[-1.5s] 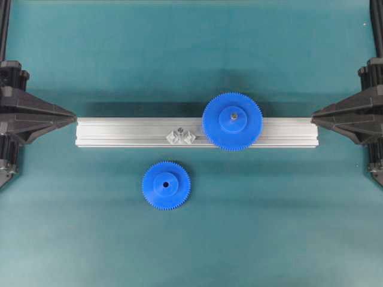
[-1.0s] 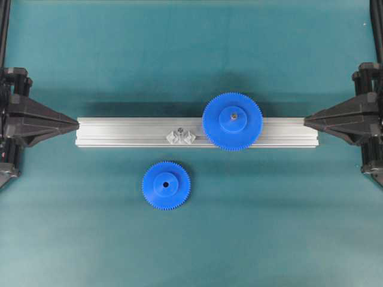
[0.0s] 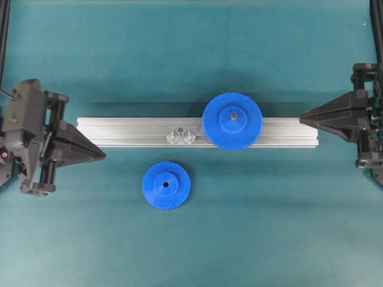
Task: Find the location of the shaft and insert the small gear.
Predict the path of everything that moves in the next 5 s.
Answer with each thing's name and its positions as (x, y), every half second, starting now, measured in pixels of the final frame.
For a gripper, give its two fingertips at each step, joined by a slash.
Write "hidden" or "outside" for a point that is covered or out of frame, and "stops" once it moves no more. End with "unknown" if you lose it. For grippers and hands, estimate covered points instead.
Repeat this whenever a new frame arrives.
left gripper: (106, 154)/(106, 157) (120, 159)/(120, 162) (135, 163)/(135, 166) (149, 167)/(149, 170) (159, 168)/(159, 171) (165, 170)/(164, 176) (167, 171)/(164, 186) (168, 171)/(164, 196) (169, 171)/(164, 197) stops
right gripper: (299, 117)/(299, 120) (299, 118)/(299, 121) (300, 119)/(300, 122) (300, 120)/(300, 123) (301, 122)/(301, 125) (303, 122)/(303, 125) (307, 121)/(307, 124) stops

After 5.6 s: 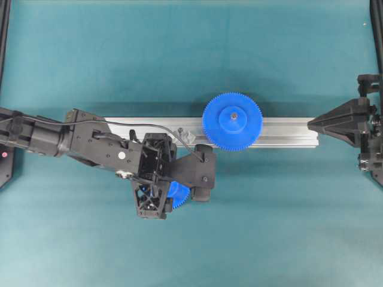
small blue gear: (166, 185) (166, 185) (166, 185) (166, 186) (165, 186) (163, 185) (162, 184) (165, 180) (172, 174) (179, 156) (183, 140)
left gripper: (169, 172)/(165, 199) (168, 173)/(164, 197) (168, 174)/(164, 196) (167, 175)/(164, 196) (167, 175)/(163, 197) (165, 174)/(161, 196) (163, 173)/(160, 195) (167, 169)/(164, 191) (173, 163)/(171, 185) (180, 145)/(178, 167) (184, 129)/(182, 151)

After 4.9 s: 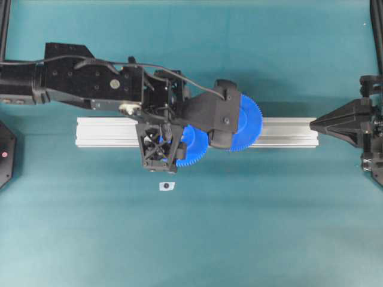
small blue gear: (183, 141) (185, 138) (185, 136) (184, 137) (183, 136) (180, 130) stops
left gripper: (183, 129)/(182, 152) (186, 126)/(184, 149) (186, 125)/(185, 148) (185, 125)/(184, 148) (183, 125)/(182, 147) (181, 120)/(180, 141) stops

